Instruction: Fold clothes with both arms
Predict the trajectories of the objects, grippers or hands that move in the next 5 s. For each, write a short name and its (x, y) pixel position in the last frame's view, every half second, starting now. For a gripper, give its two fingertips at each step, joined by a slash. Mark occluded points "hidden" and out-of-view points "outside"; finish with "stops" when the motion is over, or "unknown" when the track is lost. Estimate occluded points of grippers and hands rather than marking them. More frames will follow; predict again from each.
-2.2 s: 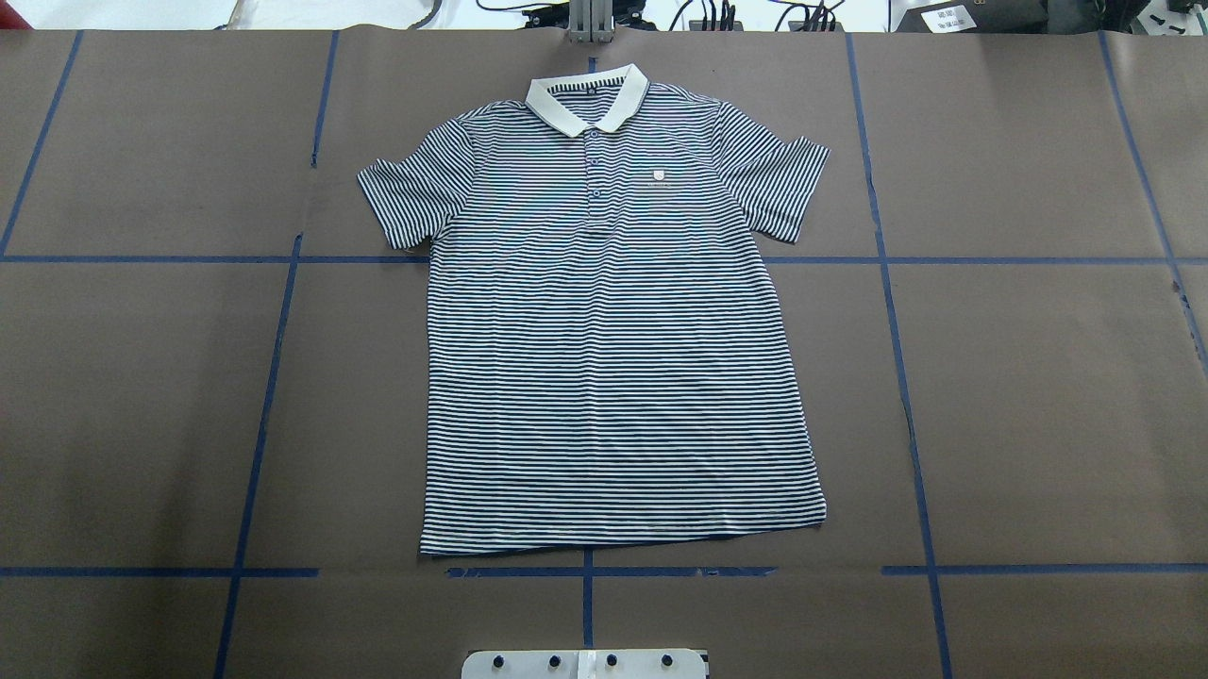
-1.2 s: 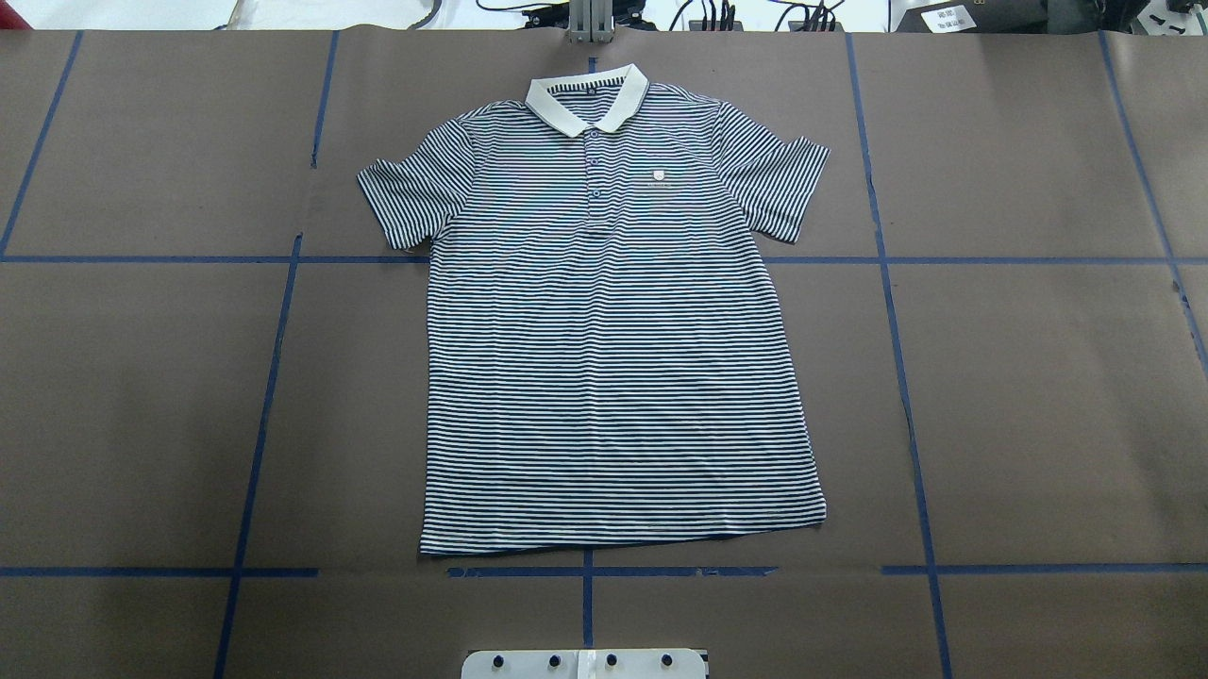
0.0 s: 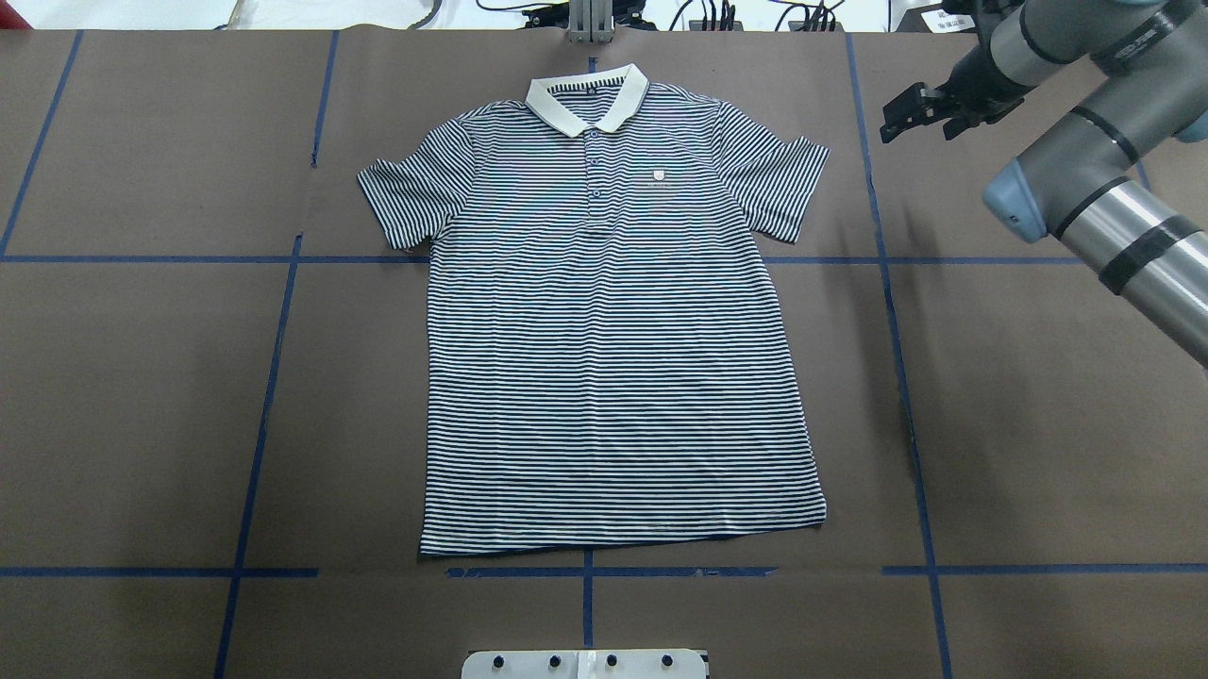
robot's right gripper: (858, 140)/(916, 136) (799, 140)/(855, 133) (795, 154)/(849, 147) (790, 158)/(837, 151) (797, 159)/(825, 155) (804, 153)/(805, 153) (779, 145)/(781, 145) (724, 153)/(725, 153) (666, 149)/(667, 148) (646, 160)/(675, 152) (638, 150)/(697, 136)

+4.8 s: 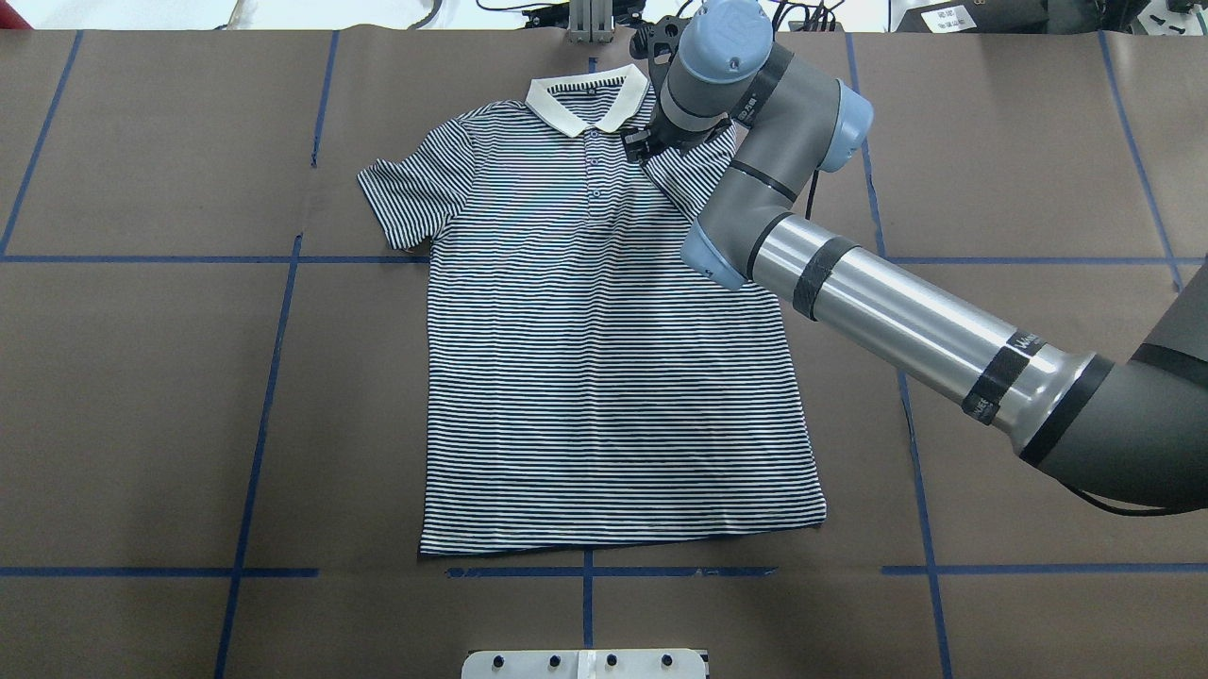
robot's left gripper: outside outside/(10, 73) (157, 145)/(233, 139) (280, 182)/(350, 165) (321, 171)/(384, 156) (339, 174)/(399, 161) (344, 179)/(399, 167) (351, 178)/(394, 170) (351, 177)/(390, 170) (354, 175)/(385, 169) (367, 172)/(372, 172)
robot's right gripper: (634, 159)/(686, 146) (679, 120)/(742, 111) (800, 92)/(865, 88) (896, 105)/(958, 91) (920, 132)/(983, 116) stops

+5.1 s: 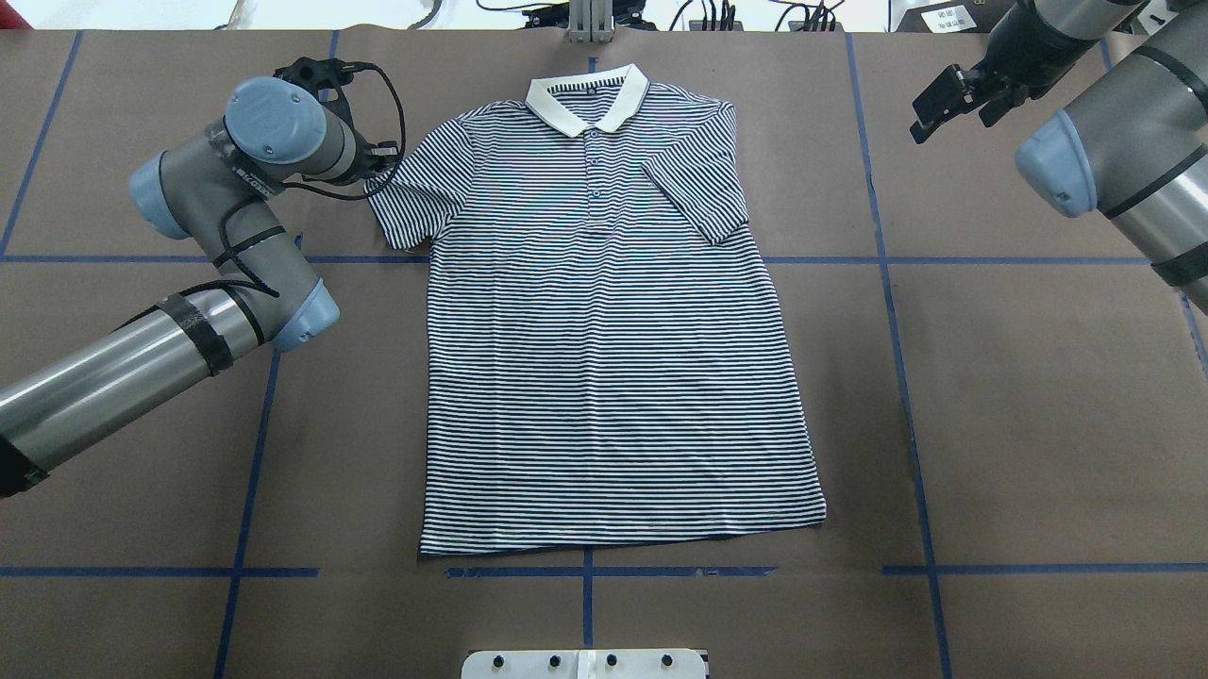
robot's left gripper: (369, 172)/(371, 172) (377, 164)/(378, 164) (424, 149)/(426, 149) (509, 160)/(510, 159) (526, 154)/(528, 153) (520, 154)/(551, 132) (460, 147)/(515, 120) (422, 187)/(481, 163) (423, 221)/(478, 188) (425, 224)/(478, 191) (452, 214)/(504, 179)

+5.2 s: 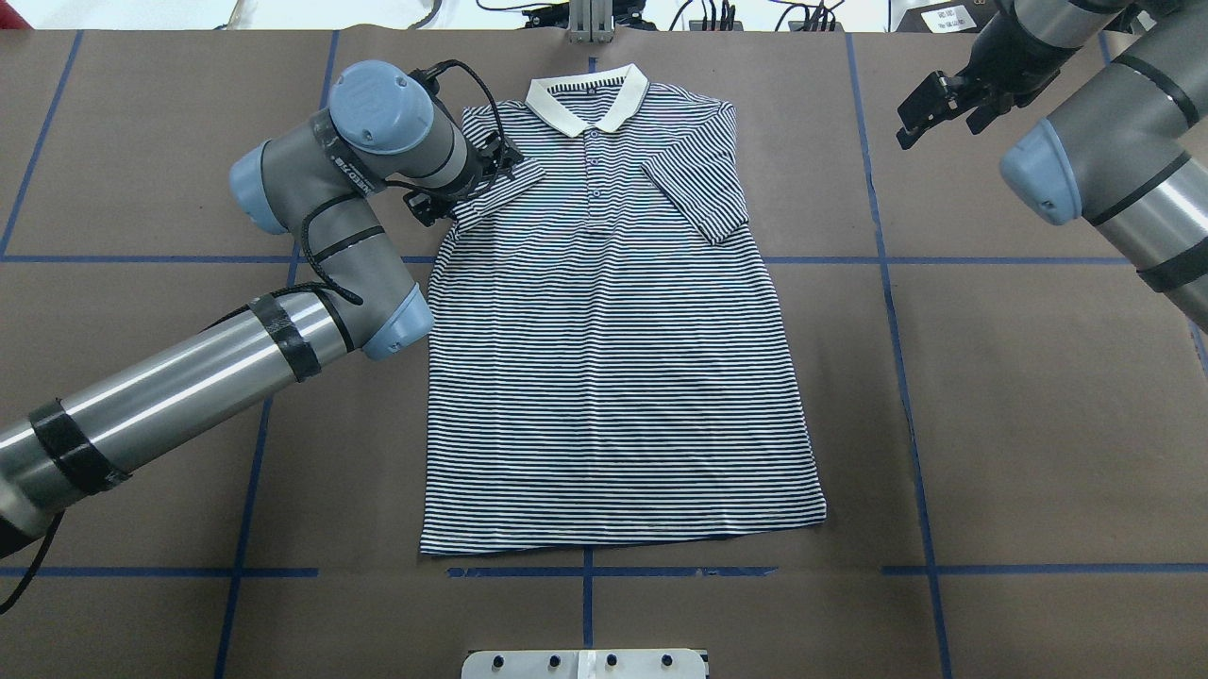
robot's left gripper: (474, 216)/(526, 180) (510, 248)/(564, 213) (481, 274)/(541, 242) (412, 342)/(481, 312) (370, 383)/(448, 358) (372, 386)/(450, 361) (374, 387)/(452, 362) (373, 387)/(451, 363) (373, 388)/(452, 364) (383, 418)/(460, 391) (411, 556)/(484, 516)
robot's right gripper: (903, 145)/(967, 131) (908, 147)/(972, 133) (916, 171)/(984, 165) (906, 303)/(979, 305) (807, 430)/(879, 434) (783, 489)/(855, 491) (782, 500)/(853, 501) (780, 501)/(843, 502) (804, 504)/(811, 504) (802, 501)/(803, 501) (794, 496)/(795, 496)

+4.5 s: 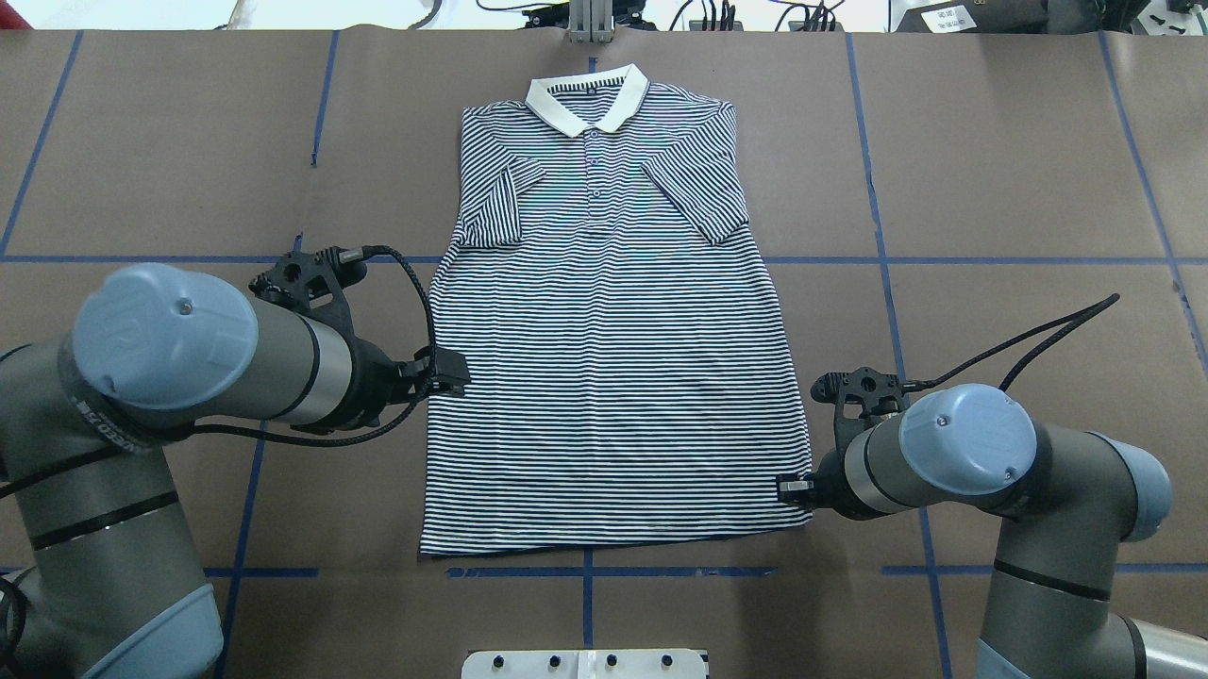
striped polo shirt: (608, 326) (608, 326) (608, 326) (608, 326) (608, 326) (608, 326) (608, 330) (609, 347) (613, 398) (611, 413) (602, 356)
robot's left gripper: (384, 423)/(461, 395) (410, 560)/(483, 519) (398, 570)/(466, 532) (395, 563)/(457, 528) (403, 554)/(453, 525) (431, 532)/(435, 530) (436, 531)/(438, 530) (416, 546)/(418, 545) (394, 623)/(396, 622) (393, 616)/(395, 615) (382, 457)/(384, 456)
robot's right gripper: (801, 500)/(803, 500) (794, 496)/(795, 496) (793, 491)/(794, 491) (793, 489)/(794, 489) (795, 484)/(796, 484) (795, 479)/(797, 479) (797, 480)/(799, 480) (807, 509)/(809, 509) (858, 587)/(859, 587) (812, 553)/(814, 553) (757, 384)/(758, 384)

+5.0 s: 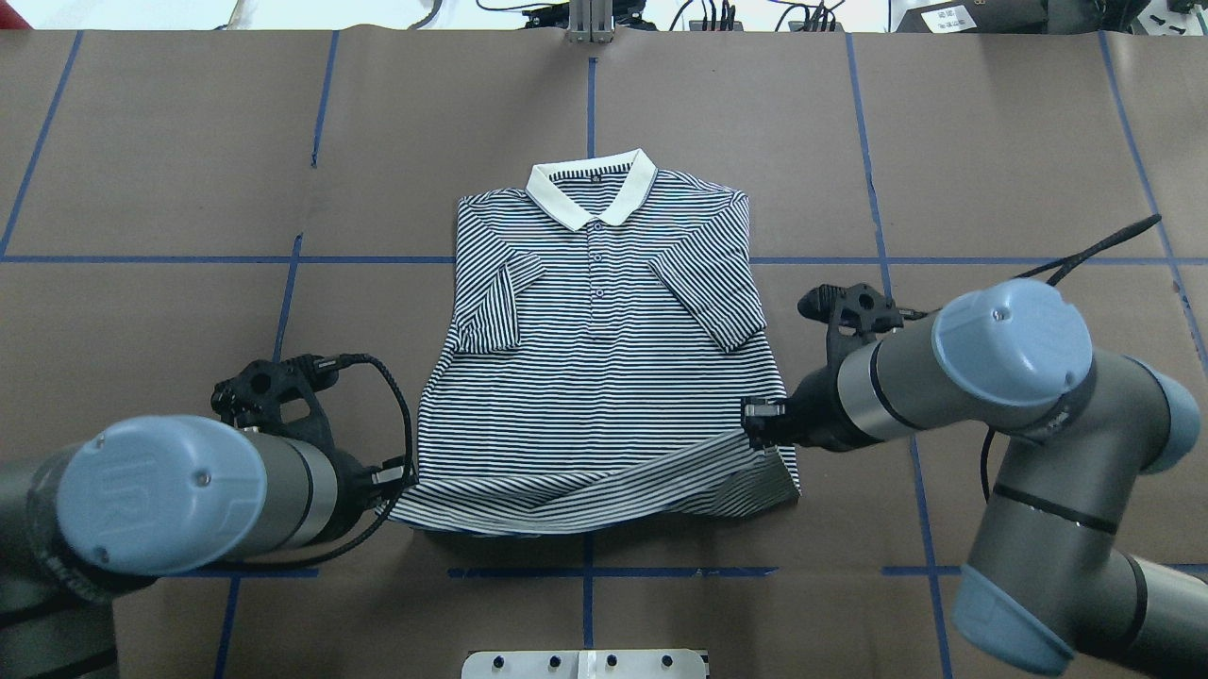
striped polo shirt: (602, 358) (600, 328) (599, 304) (599, 297) stops
robot's left gripper: (381, 466)/(382, 465) (391, 349)/(393, 348) (395, 237)/(396, 237) (392, 209)/(394, 208) (419, 196)/(420, 196) (424, 194)/(426, 193) (406, 203)/(447, 178) (397, 203)/(456, 168) (402, 197)/(462, 161) stops
robot's right gripper: (754, 399)/(756, 399) (766, 269)/(767, 269) (763, 215)/(764, 215) (760, 196)/(761, 197) (762, 182)/(763, 182) (756, 184)/(757, 185) (737, 187)/(772, 196) (729, 226)/(790, 241) (735, 314)/(796, 329) (739, 345)/(792, 358) (762, 365)/(767, 366)

